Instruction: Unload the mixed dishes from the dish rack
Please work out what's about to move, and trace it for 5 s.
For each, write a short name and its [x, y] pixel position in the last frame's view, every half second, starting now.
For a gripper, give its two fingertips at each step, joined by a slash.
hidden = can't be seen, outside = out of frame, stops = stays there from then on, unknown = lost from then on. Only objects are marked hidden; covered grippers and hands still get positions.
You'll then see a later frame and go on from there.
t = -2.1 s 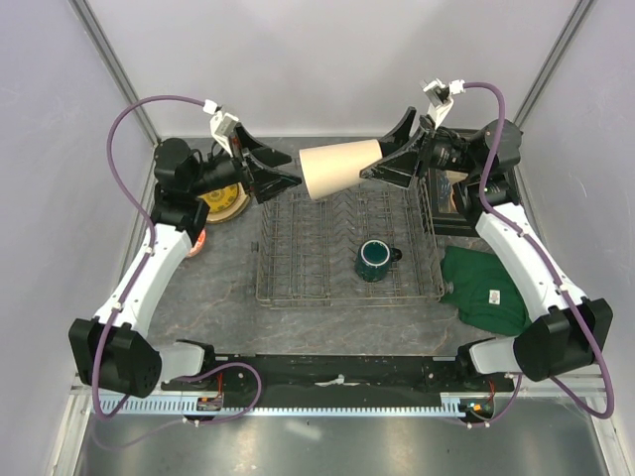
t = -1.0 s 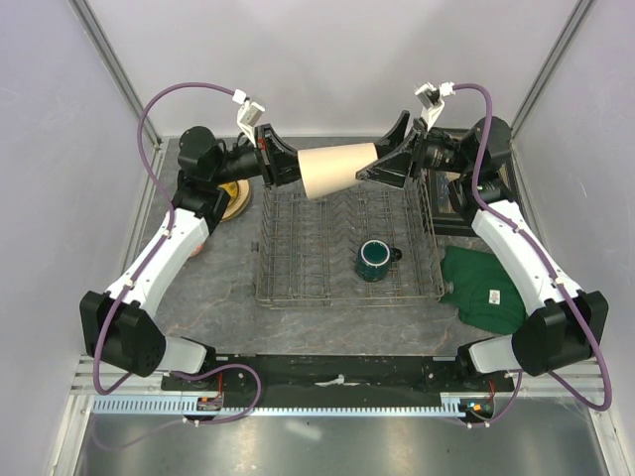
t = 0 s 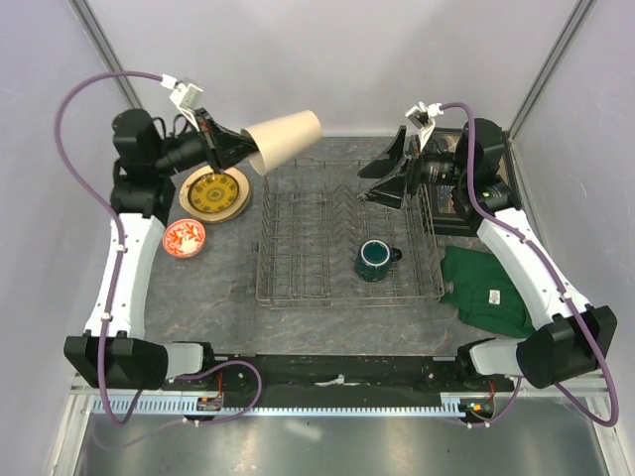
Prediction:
beige cup: [283, 140] [236, 165] [217, 199] [222, 212] [221, 220] [221, 228] [220, 232] [222, 227] stops
robot's left gripper: [259, 142]/[259, 142] [216, 164]/[216, 164] [202, 196]/[202, 196] [209, 206]/[209, 206] [215, 212]/[215, 212] [211, 223]/[212, 223] [207, 224]/[208, 224] [210, 219]/[211, 220] [208, 218]/[215, 223] [203, 199]/[223, 213] [198, 172]/[223, 192]
robot's right gripper: [357, 195]/[359, 173] [357, 200]/[363, 179] [358, 202]/[366, 182] [359, 204]/[367, 182] [360, 205]/[368, 182] [360, 207]/[369, 184] [362, 211]/[371, 188] [362, 212]/[373, 188] [363, 212]/[374, 188] [372, 227]/[387, 203] [376, 260]/[388, 230]

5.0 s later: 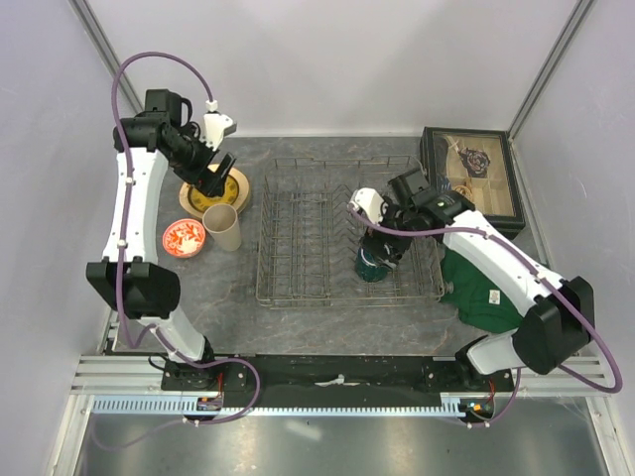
dark green mug: [375, 260] [375, 260] [375, 260] [375, 260] [375, 260] [375, 260] [373, 253] [357, 229] [343, 188] [335, 153] [333, 152]
robot's left gripper: [198, 173]/[223, 193] [202, 187]/[226, 206] [204, 192]/[228, 211] [205, 197]/[229, 215] [206, 200]/[229, 219] [206, 199]/[229, 218] [207, 199]/[231, 218] [217, 183]/[240, 204] [249, 179]/[267, 197] [280, 153]/[292, 171] [293, 133]/[304, 148]
robot's right gripper: [376, 262]/[388, 233] [379, 272]/[388, 242] [375, 274]/[383, 245] [372, 275]/[380, 247] [371, 274]/[379, 247] [371, 274]/[378, 246] [370, 268]/[378, 240] [356, 246]/[368, 218] [344, 201]/[358, 180] [341, 164]/[341, 148] [342, 162]/[338, 148]

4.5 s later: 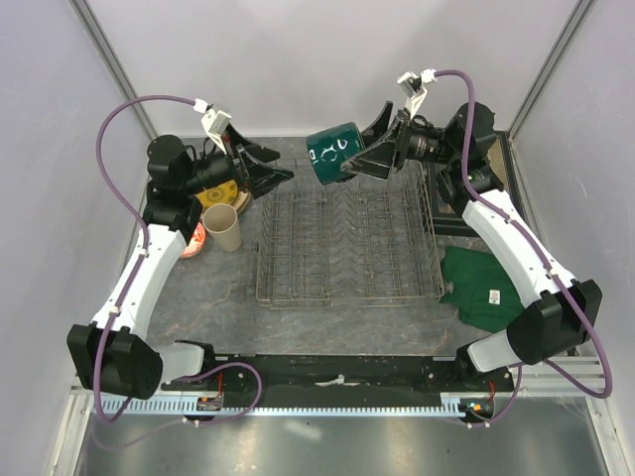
dark green mug: [335, 153] [333, 152] [331, 152] [329, 152] [327, 154] [326, 158] [309, 157] [268, 164] [214, 181] [187, 224] [178, 258]
robot's left gripper: [280, 153]/[292, 171] [293, 133]/[304, 148] [309, 132]/[319, 144] [322, 136]/[327, 143] [324, 141]/[324, 141] [319, 144]/[319, 144] [300, 142]/[300, 142] [265, 140]/[265, 140] [201, 173]/[201, 173] [172, 218]/[173, 218] [161, 247]/[161, 247]
robot's right gripper: [341, 164]/[341, 148] [342, 162]/[338, 148] [337, 161]/[334, 149] [334, 162]/[329, 149] [331, 169]/[325, 159] [331, 173]/[326, 162] [337, 170]/[333, 157] [343, 174]/[341, 159] [342, 181]/[342, 166] stops

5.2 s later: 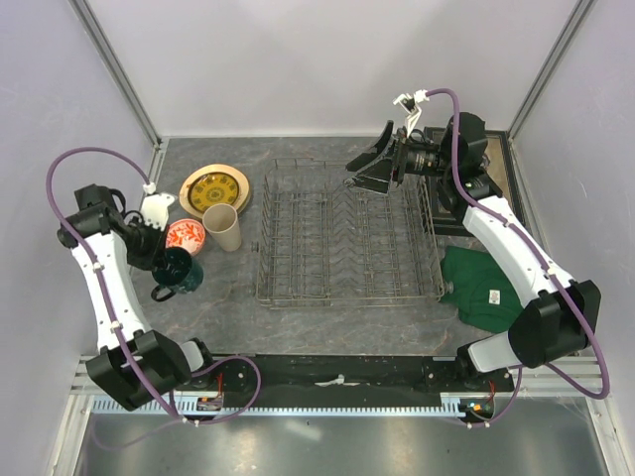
dark green mug: [178, 272] [182, 273] [194, 264] [200, 266] [203, 268] stops
robot's left gripper: [165, 264]/[165, 264] [170, 267]/[170, 267] [184, 257]/[184, 257] [190, 259]/[190, 259] [193, 261]/[193, 261] [195, 261]/[195, 261] [192, 260]/[198, 263] [182, 243]/[199, 251] [174, 204]/[202, 214] [184, 159]/[217, 168] [194, 134]/[229, 144]
robot's right gripper: [345, 181]/[347, 166] [345, 181]/[348, 166] [345, 181]/[348, 166] [346, 182]/[348, 166] [346, 183]/[349, 167] [346, 183]/[349, 167] [347, 183]/[350, 166] [346, 185]/[351, 168] [363, 166]/[388, 151] [393, 146]/[428, 134] [406, 134]/[444, 123]

